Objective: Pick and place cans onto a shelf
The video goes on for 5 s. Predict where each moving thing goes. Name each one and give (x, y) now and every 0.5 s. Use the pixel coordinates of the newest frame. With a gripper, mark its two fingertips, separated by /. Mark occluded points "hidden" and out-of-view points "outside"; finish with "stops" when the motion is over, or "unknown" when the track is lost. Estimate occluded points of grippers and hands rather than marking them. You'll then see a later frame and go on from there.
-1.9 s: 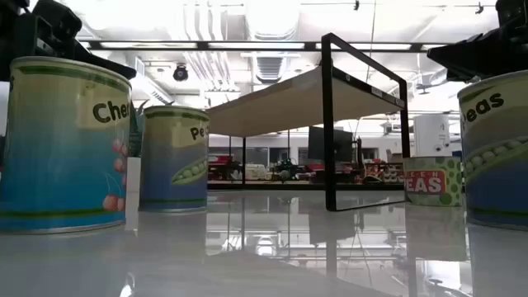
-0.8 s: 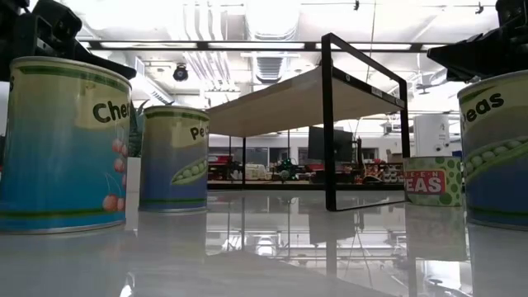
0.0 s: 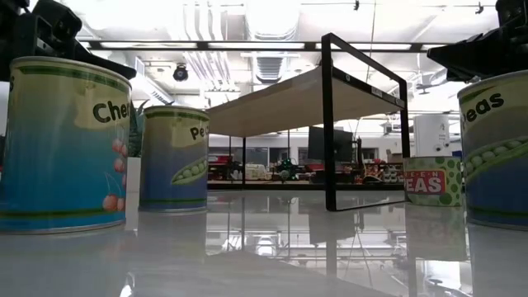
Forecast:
green can with orange fruit label: hidden hidden hidden hidden hidden hidden hidden hidden hidden (131, 73) (184, 64)
robot's left gripper: (136, 74)/(136, 74) (135, 67)/(135, 67) (131, 21)/(131, 21) outside (109, 81)/(109, 81) (82, 120)/(87, 116) (64, 151)/(94, 142) (69, 158)/(99, 154) (71, 165)/(94, 165) (128, 69)/(145, 62) (177, 59)/(192, 53)
robot's right gripper: (427, 64)/(427, 64) (427, 54)/(427, 54) (428, 11)/(428, 12) outside outside outside outside outside outside stops

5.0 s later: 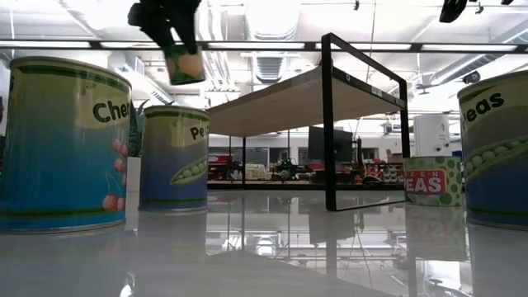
green can with orange fruit label: (184, 64) (204, 89) (202, 105) stops
robot's left gripper: (177, 59)/(192, 53) (196, 83)/(209, 80) (195, 97)/(208, 96) (193, 99)/(208, 97) (197, 91)/(211, 89) (235, 31)/(243, 19) outside outside outside outside outside
robot's right gripper: outside outside outside outside outside outside outside (444, 21)/(444, 21) (485, 83)/(486, 84) (438, 103)/(453, 111) (429, 129)/(445, 130)

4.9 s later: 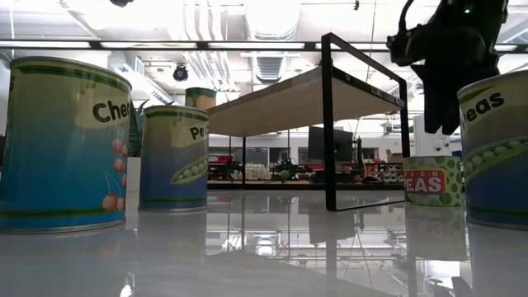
short dotted green peas can: (432, 181) (432, 181) (432, 181) (437, 172) (448, 116) (456, 51) hidden (264, 33) (249, 77) (241, 94) (236, 103)
robot's right gripper: (430, 126)/(446, 128) (429, 146)/(443, 146) (430, 164)/(445, 162) (435, 163)/(446, 162) (454, 97)/(463, 107) outside outside (262, 26)/(273, 39) (250, 71)/(262, 76) (239, 85)/(251, 89) (236, 99)/(248, 101)

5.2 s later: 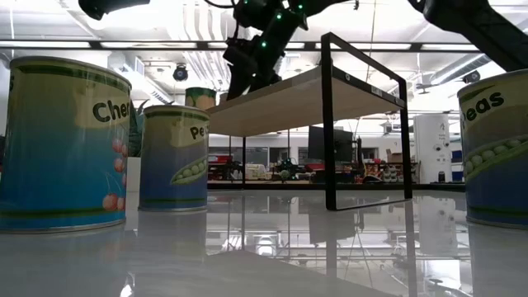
robot's right gripper: (234, 99)/(248, 103) (239, 85)/(253, 90) (259, 99)/(265, 100) (253, 105)/(256, 105) (257, 105)/(258, 106) (252, 101)/(253, 101) (258, 55)/(260, 57) (314, 2)/(314, 7) (459, 3)/(459, 4) outside outside

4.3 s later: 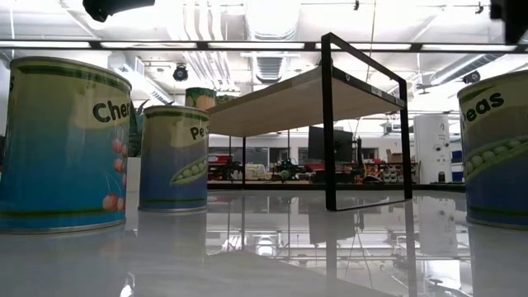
short orange-red can: hidden hidden hidden hidden hidden hidden hidden hidden hidden (318, 44) (290, 71)
robot's right gripper: (515, 35)/(515, 35) outside (525, 140)/(525, 140) outside outside outside outside (507, 82)/(522, 83) (408, 41)/(426, 46) (313, 31)/(327, 45) (277, 75)/(289, 81)

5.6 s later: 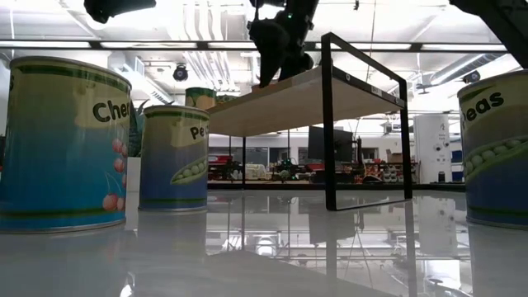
robot's left gripper: (154, 3)/outside (154, 4)/outside (154, 5)/outside (154, 5)/outside (156, 7)/outside (156, 7)/outside (156, 7)/outside (156, 7)/outside (160, 10)/outside (167, 8)/outside (164, 3)/outside
robot's right gripper: (267, 86)/(280, 91) (280, 56)/(290, 64) (275, 94)/(276, 94) (278, 103)/(278, 103) (276, 109)/(276, 109) (272, 107)/(272, 107) (266, 106)/(266, 106) (263, 97)/(263, 97) (265, 51)/(265, 52) (347, 12)/(347, 13) outside

